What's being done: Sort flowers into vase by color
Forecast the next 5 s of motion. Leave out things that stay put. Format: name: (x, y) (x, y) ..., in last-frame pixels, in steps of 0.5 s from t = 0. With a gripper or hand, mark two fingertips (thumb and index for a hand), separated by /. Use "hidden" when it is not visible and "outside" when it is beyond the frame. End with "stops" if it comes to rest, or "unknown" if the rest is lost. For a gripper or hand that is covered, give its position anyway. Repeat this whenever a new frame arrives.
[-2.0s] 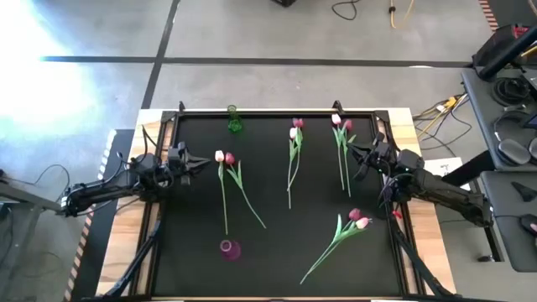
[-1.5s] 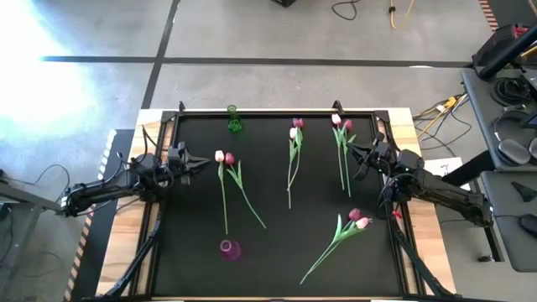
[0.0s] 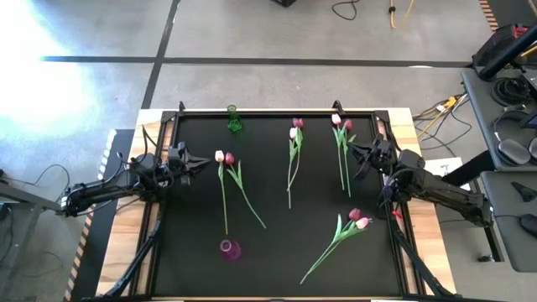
light pink tulip: (339, 145) (339, 145) (339, 145) (339, 145) (338, 145) (337, 144) (336, 143) (303, 111) (270, 79) (239, 61) (229, 63)
right gripper: (347, 143)/(354, 178) (366, 135)/(358, 162) (353, 139)/(351, 161) (329, 128)/(330, 148) (331, 128)/(332, 141) (332, 127)/(335, 134) (334, 127)/(337, 127) (303, 94)/(305, 96) (272, 62)/(273, 65) (240, 47)/(241, 50) (227, 51)/(228, 55)
human hand: outside outside outside outside outside outside outside outside (288, 300)/(285, 296) (253, 280)/(251, 270) (237, 269)/(236, 259)

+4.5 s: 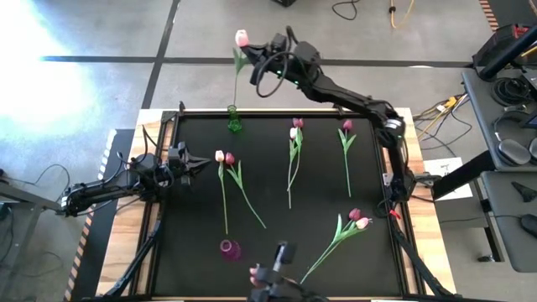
light pink tulip: (239, 61) (229, 63) (228, 79) (226, 86) (222, 91) (215, 87) stops
left gripper: (211, 160)/(210, 162) (211, 160)/(210, 162) (211, 160)/(210, 162) (211, 160)/(210, 162) (211, 160)/(210, 162) (211, 159)/(210, 160) (201, 143)/(201, 145) (210, 148)/(210, 151) (233, 158)/(224, 163) (243, 165)/(225, 170) (241, 166)/(226, 171)
right gripper: (240, 47)/(241, 50) (227, 51)/(228, 55) (225, 65)/(226, 68) (227, 72)/(226, 78) (232, 79)/(227, 87) (253, 86)/(248, 102) (269, 104)/(262, 120) (299, 115)/(292, 132) (321, 121)/(326, 138) (329, 127)/(338, 142) (329, 129)/(339, 144)
human hand: (253, 280)/(251, 270) (237, 269)/(236, 259) (241, 277)/(242, 267) (244, 280)/(245, 270) (247, 284)/(248, 274) (274, 300)/(277, 294) outside outside outside outside outside

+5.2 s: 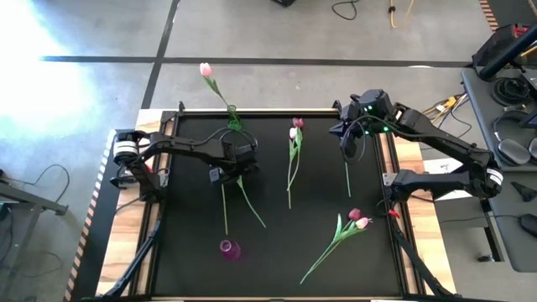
dark red tulip: (241, 182) (240, 180) (241, 177) (234, 176) (225, 192) (218, 212) (215, 215) (211, 218) (217, 222) (219, 229) (219, 230)
left gripper: (239, 165)/(227, 170) (235, 165)/(230, 167) (239, 161)/(236, 163) (234, 172)/(234, 175) (226, 197)/(228, 201) (219, 218)/(220, 222) (215, 222)/(216, 225) (211, 224)/(213, 227) (217, 226)/(218, 230) (215, 230)/(218, 238) (212, 230)/(216, 240)
right gripper: (329, 130)/(339, 144) (328, 130)/(339, 144) (328, 130)/(339, 144) (331, 121)/(342, 139) (338, 102)/(349, 126) (341, 95)/(352, 120) (340, 95)/(352, 120) (340, 95)/(352, 120) (340, 95)/(352, 120) (340, 95)/(352, 120) (336, 99)/(344, 115)

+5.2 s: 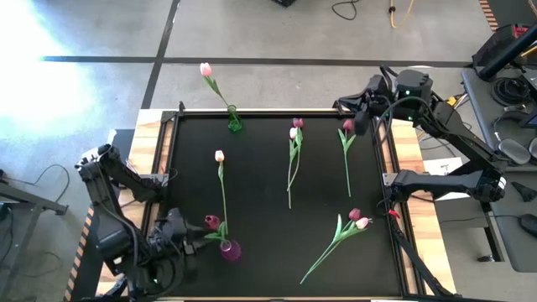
dark red tulip: (218, 230) (211, 234) (208, 235) (232, 221) stops
dark red tulip: (297, 148) (297, 148) (297, 148) (297, 148) (297, 148) (297, 148) (297, 148) (297, 148) (300, 146) (296, 118) (276, 130)
left gripper: (211, 230)/(215, 239) (194, 239)/(199, 248) (185, 237)/(190, 248) (180, 199)/(182, 206) (182, 184)/(180, 194) (185, 169)/(178, 183) (187, 154)/(176, 172) (190, 154)/(178, 170) (189, 153)/(178, 168) stops
right gripper: (334, 102)/(341, 113) (333, 103)/(335, 107) (333, 102)/(334, 106) (332, 107)/(333, 110) (319, 115)/(323, 118) (305, 123)/(314, 126) (291, 131)/(304, 134) (291, 133)/(303, 135) (293, 132)/(300, 133) (292, 106)/(295, 108) (274, 127)/(274, 131)

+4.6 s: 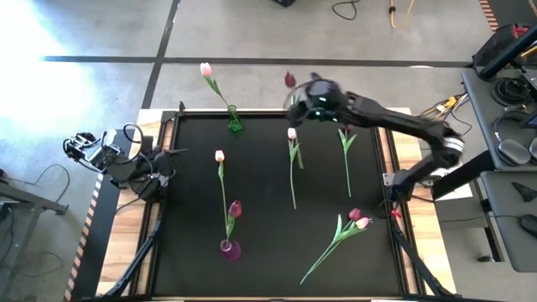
dark red tulip: (294, 109) (272, 135) (242, 173) (216, 212) (217, 221) (217, 229) (219, 229) (219, 228) (219, 226) (222, 231) (224, 236)
left gripper: (188, 149)/(176, 166) (189, 151)/(178, 166) (190, 152)/(181, 163) (190, 153)/(186, 159) (190, 154)/(189, 157) stops
right gripper: (291, 97)/(294, 101) (269, 134)/(269, 138) (245, 176)/(243, 180) (224, 211)/(223, 215) (222, 223)/(221, 226) (222, 231)/(220, 234) (223, 230)/(221, 233) (223, 228)/(222, 232) (223, 226)/(222, 230) (223, 227)/(219, 232) (223, 227)/(217, 235)

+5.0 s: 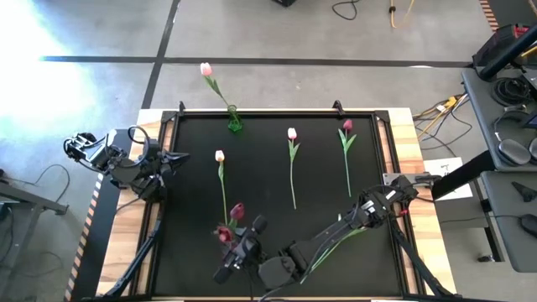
dark red tulip: (224, 236) (226, 237) (229, 238) (231, 238) (234, 236) (232, 228) (222, 218) stops
right gripper: (223, 227)/(217, 235) (222, 225)/(212, 236) (221, 223)/(207, 236) (222, 218)/(208, 233) (222, 213)/(209, 229) (225, 206)/(212, 224) (241, 183)/(233, 200) (271, 161)/(266, 166) (284, 156)/(284, 161) (293, 148)/(294, 153) (282, 146)/(291, 149)

